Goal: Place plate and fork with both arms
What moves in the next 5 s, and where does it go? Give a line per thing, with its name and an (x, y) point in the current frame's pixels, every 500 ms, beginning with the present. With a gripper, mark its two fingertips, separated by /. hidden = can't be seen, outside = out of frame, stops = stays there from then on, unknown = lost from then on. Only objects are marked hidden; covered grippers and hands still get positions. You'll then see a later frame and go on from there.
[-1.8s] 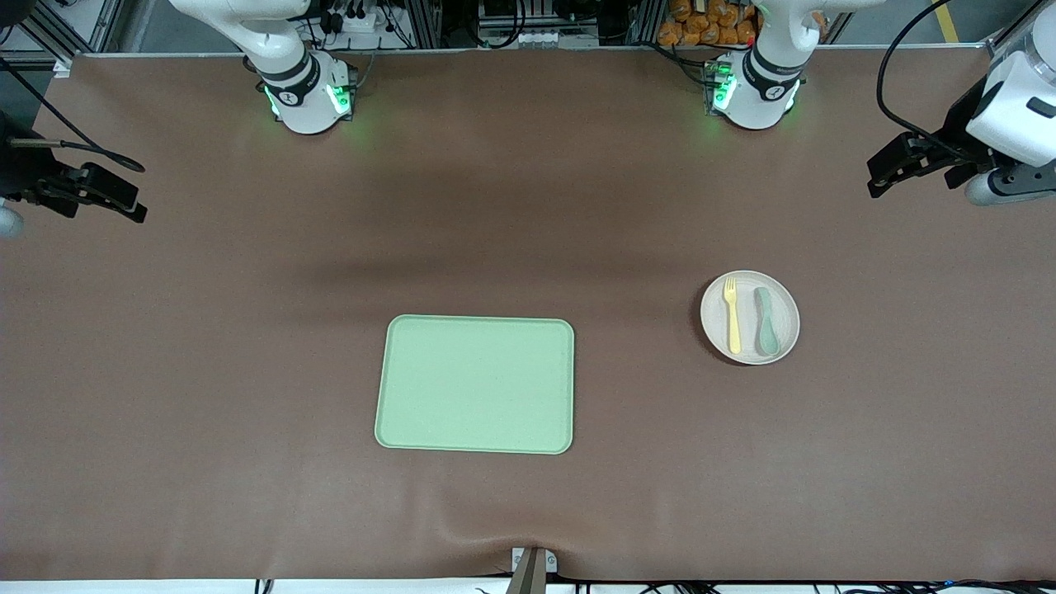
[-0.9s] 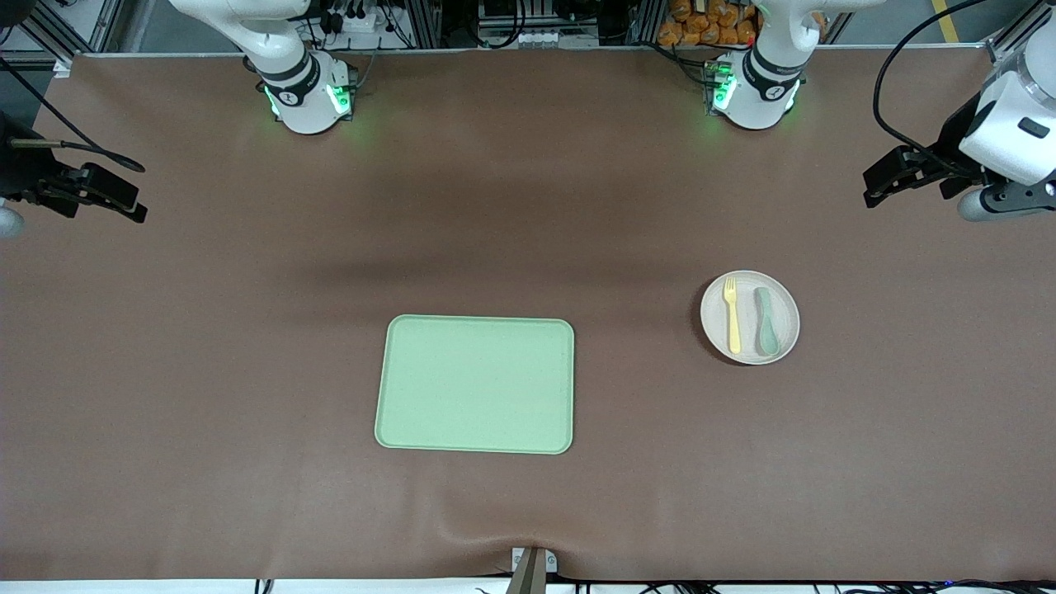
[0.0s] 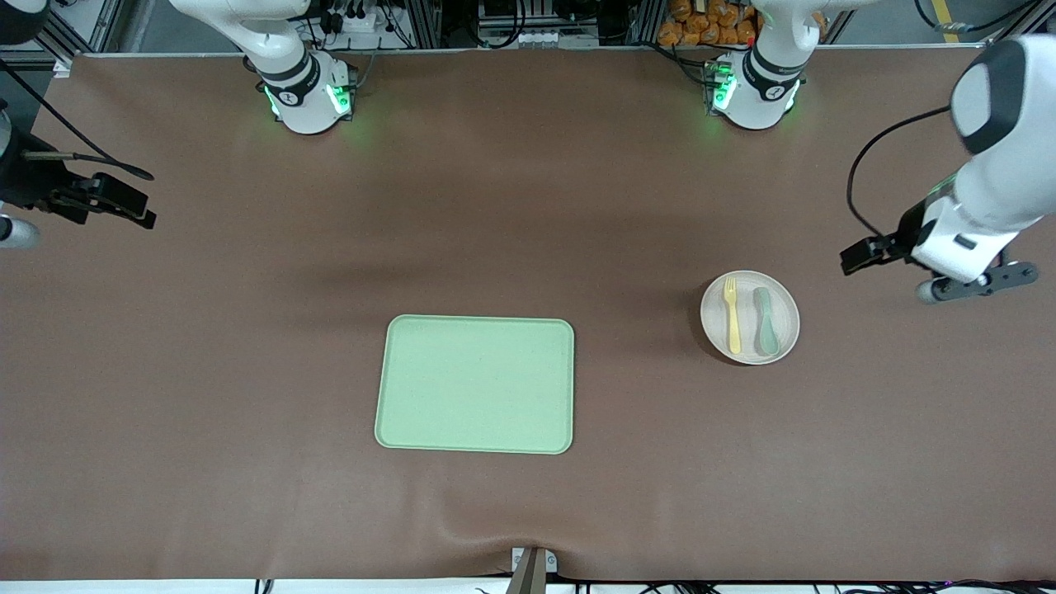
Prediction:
round beige plate: (749, 317) (749, 317) (749, 317) (749, 317) (749, 317) (751, 322) (750, 328) (740, 339) (701, 351) (633, 350) (553, 353)
yellow fork: (733, 315) (733, 315) (733, 315) (733, 315) (733, 315) (735, 322) (734, 329) (725, 341) (685, 353) (616, 349) (538, 352)
pale green spoon: (766, 322) (766, 322) (767, 322) (767, 322) (767, 322) (769, 325) (769, 329) (760, 337) (722, 352) (653, 355) (574, 356)
robot's left gripper: (848, 268)/(903, 257) (816, 293)/(861, 281) (799, 313)/(835, 297) (783, 314)/(807, 302) (783, 314)/(800, 305) (786, 312)/(791, 309) (785, 312)/(787, 310) (776, 319)/(778, 318) (744, 334)/(746, 334) (679, 339)/(681, 339) (592, 337)/(594, 337)

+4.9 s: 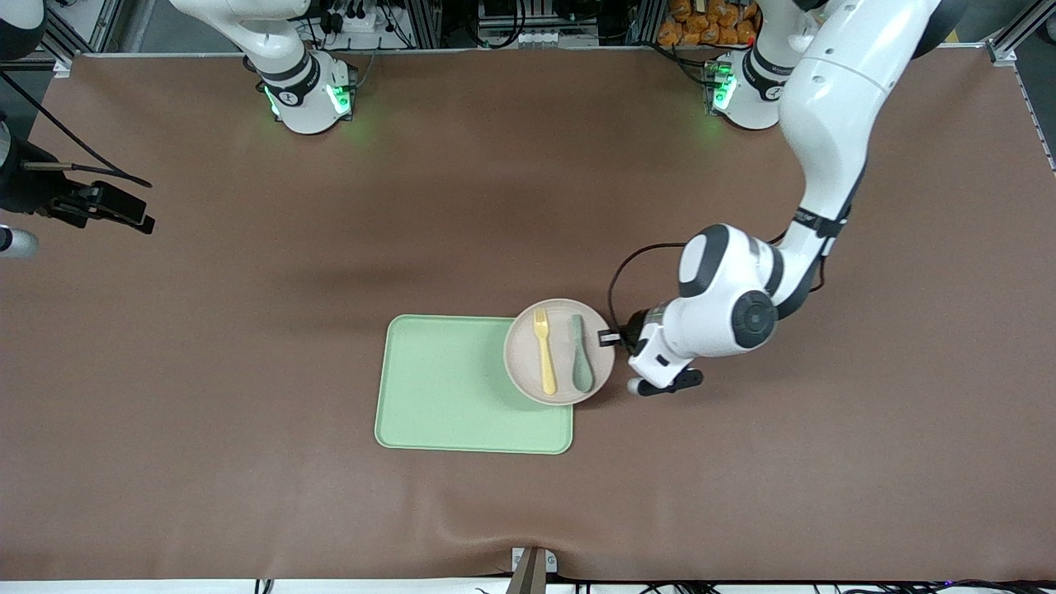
round beige plate: (559, 351) (518, 364) (508, 375) stops
yellow fork: (544, 350) (505, 362) (495, 374) stops
pale green spoon: (581, 355) (539, 365) (528, 376) stops
robot's left gripper: (603, 337)/(605, 337) (559, 345)/(561, 345) (548, 355)/(550, 355) (538, 359)/(548, 356) (534, 356)/(574, 348) (650, 319)/(702, 310) (786, 274)/(847, 266) (828, 239)/(891, 231) (852, 237)/(919, 231) stops
robot's right gripper: (89, 222)/(150, 227) (89, 222)/(150, 227) (89, 221)/(150, 227) (89, 221)/(151, 226) (90, 221)/(151, 226) (108, 227)/(170, 229) (183, 264)/(242, 263) (284, 318)/(342, 313) (391, 370)/(443, 362) (446, 390)/(484, 384) (465, 383)/(494, 376)

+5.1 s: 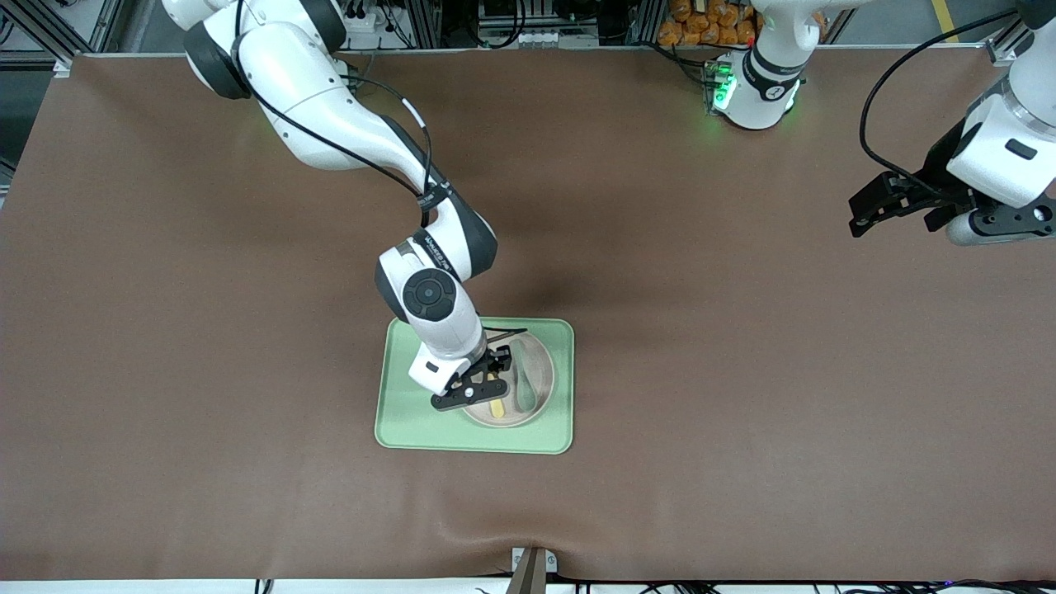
yellow fork: (490, 378) (490, 378) (490, 378) (488, 380) (461, 392) (427, 399) (414, 388) stops
robot's right gripper: (467, 382)/(495, 375) (470, 379)/(494, 373) (475, 379)/(492, 375) (481, 379)/(486, 377) (471, 386)/(475, 385) (417, 401)/(421, 401) (414, 383)/(418, 383) (425, 379)/(428, 378) (414, 379)/(432, 378) (381, 391)/(420, 389) (255, 382)/(300, 378)

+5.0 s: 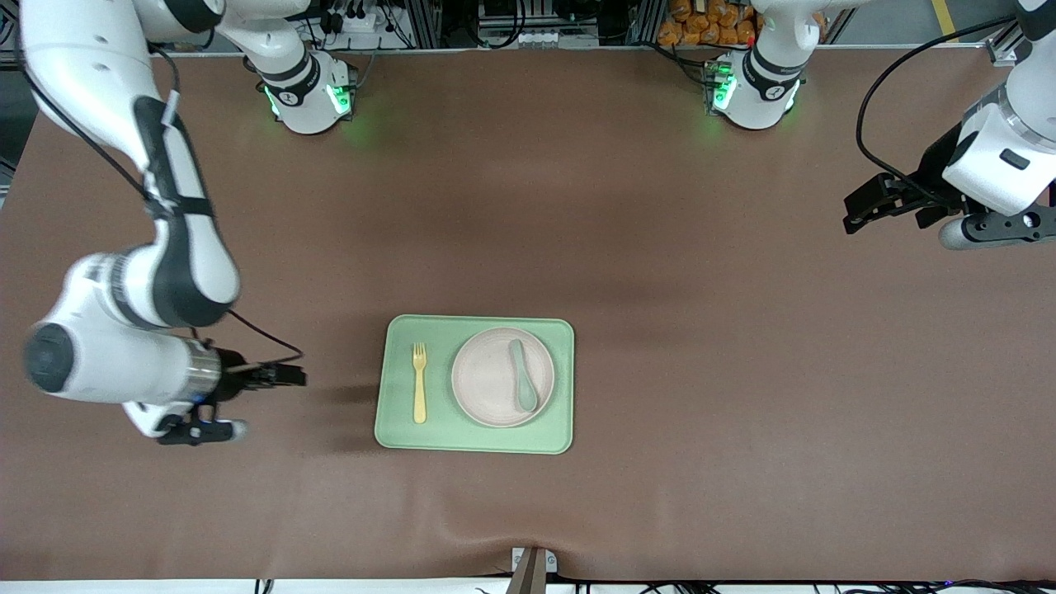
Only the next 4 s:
robot's left gripper: (849, 228)/(914, 223) (848, 228)/(914, 223) (848, 228)/(913, 223) (847, 228)/(913, 222) (847, 228)/(913, 222) (850, 222)/(916, 217) (869, 216)/(938, 211) (875, 214)/(946, 209) (878, 211)/(948, 206)
robot's right gripper: (255, 382)/(300, 378) (158, 315)/(207, 319) (128, 236)/(190, 241) (114, 227)/(177, 234) (85, 217)/(149, 225) (80, 219)/(147, 222) stops

